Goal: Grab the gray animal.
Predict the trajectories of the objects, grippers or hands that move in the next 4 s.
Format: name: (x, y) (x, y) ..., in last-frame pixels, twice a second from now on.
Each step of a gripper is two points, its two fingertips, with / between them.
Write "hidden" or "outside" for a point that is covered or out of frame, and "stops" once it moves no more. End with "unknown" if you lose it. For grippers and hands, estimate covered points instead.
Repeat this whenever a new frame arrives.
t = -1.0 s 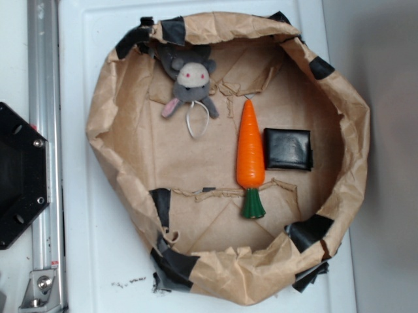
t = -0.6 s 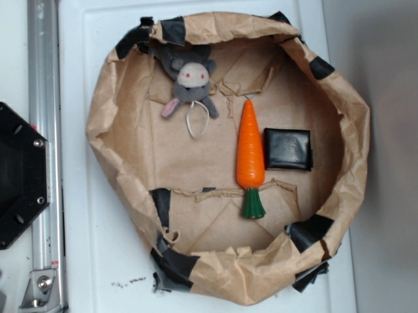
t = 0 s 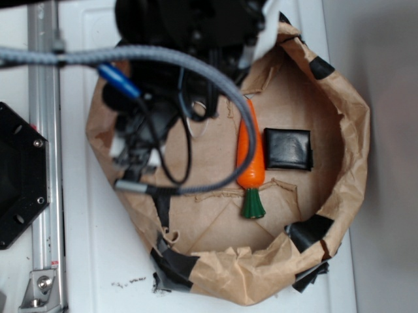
gray plush animal: (188, 76) hidden hidden hidden (188, 76) (188, 75) (178, 90) (205, 122) (221, 141)
black robot gripper: (149, 65)/(225, 88) (170, 68)/(239, 98) (167, 63)/(231, 90) (164, 58)/(223, 83) (163, 55)/(217, 78) (173, 60)/(202, 72) (166, 76)/(189, 86) (186, 110)/(212, 110) (199, 130)/(226, 124)

